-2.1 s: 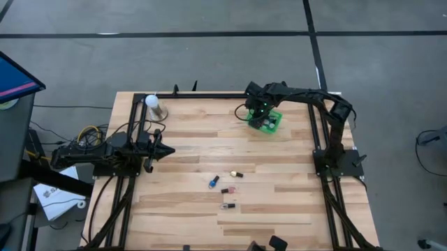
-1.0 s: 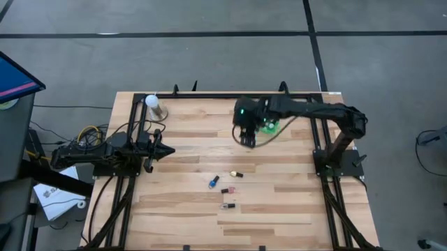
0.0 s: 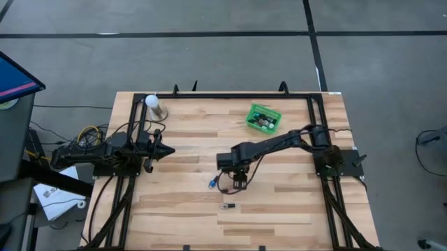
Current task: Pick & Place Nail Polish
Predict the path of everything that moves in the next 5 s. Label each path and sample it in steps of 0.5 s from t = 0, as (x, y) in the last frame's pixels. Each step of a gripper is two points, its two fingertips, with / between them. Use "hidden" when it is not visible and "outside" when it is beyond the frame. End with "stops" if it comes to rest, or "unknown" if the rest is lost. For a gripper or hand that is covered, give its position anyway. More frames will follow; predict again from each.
cream nail polish bottle: (237, 174) (236, 174) hidden hidden hidden hidden hidden hidden hidden hidden (272, 125)
robot's right gripper: (240, 178)/(240, 171) (240, 174)/(240, 172) (244, 132)/(245, 131) (267, 122)/(269, 121) (268, 123)/(270, 123) (269, 124)/(272, 124) (270, 125)/(273, 125) (271, 123)/(274, 123) (270, 127)/(273, 128) (270, 127)/(274, 127) (254, 115)/(262, 113)

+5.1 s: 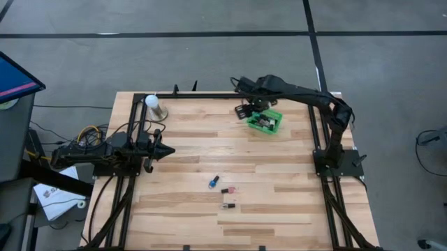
robot's right gripper: (248, 114)/(256, 111) (233, 147)/(235, 138) (235, 180)/(233, 170) (232, 196)/(230, 182) (229, 208)/(227, 194) (229, 211)/(228, 198) (228, 215)/(228, 202) (232, 213)/(233, 204) (231, 212)/(231, 210) (225, 172)/(226, 170) (243, 126)/(245, 124)

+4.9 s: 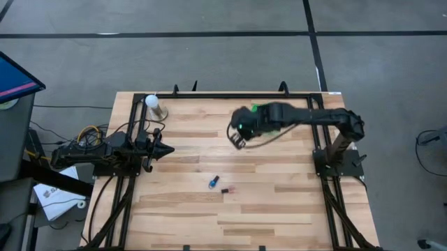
robot's right gripper: (241, 133)/(242, 131) (255, 104)/(257, 103) (265, 111)/(266, 110) (263, 117)/(264, 115) (263, 117)/(263, 115) (263, 120)/(264, 117) (256, 114)/(261, 106) (241, 107)/(244, 97) (224, 133)/(226, 121) (222, 173)/(222, 159) (224, 199)/(222, 187)

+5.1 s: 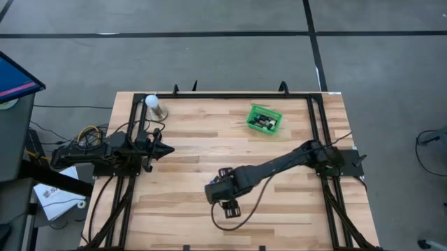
robot's right gripper: (225, 202)/(223, 190) (227, 205)/(225, 194) (226, 200)/(226, 198) (221, 196)/(221, 196) (227, 186)/(228, 177) (229, 192)/(231, 181) (231, 188)/(232, 186) (224, 185)/(225, 183) (225, 145)/(225, 143) (253, 111)/(254, 109) (267, 123)/(268, 122)

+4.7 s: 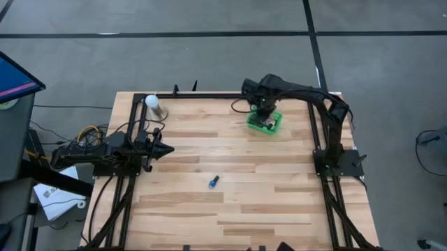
blue nail polish bottle: (214, 182) (214, 182) (214, 182) (214, 182) (214, 182) (214, 182) (215, 180) (217, 171) (230, 140) hidden hidden
robot's right gripper: (264, 117)/(265, 116) (265, 123)/(267, 120) (228, 131)/(231, 124) (205, 175)/(203, 165) (211, 182)/(209, 174) (214, 183)/(212, 175) (218, 184)/(215, 178) (218, 180)/(218, 178) (223, 141)/(223, 139) (258, 115)/(259, 113) (267, 126)/(269, 124)

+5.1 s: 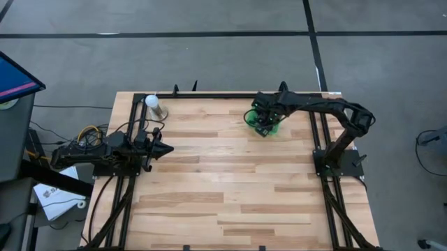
robot's right gripper: (266, 126)/(269, 122) (259, 104)/(264, 96) (300, 110)/(300, 109) (284, 127)/(284, 127) (279, 138)/(279, 138) stops

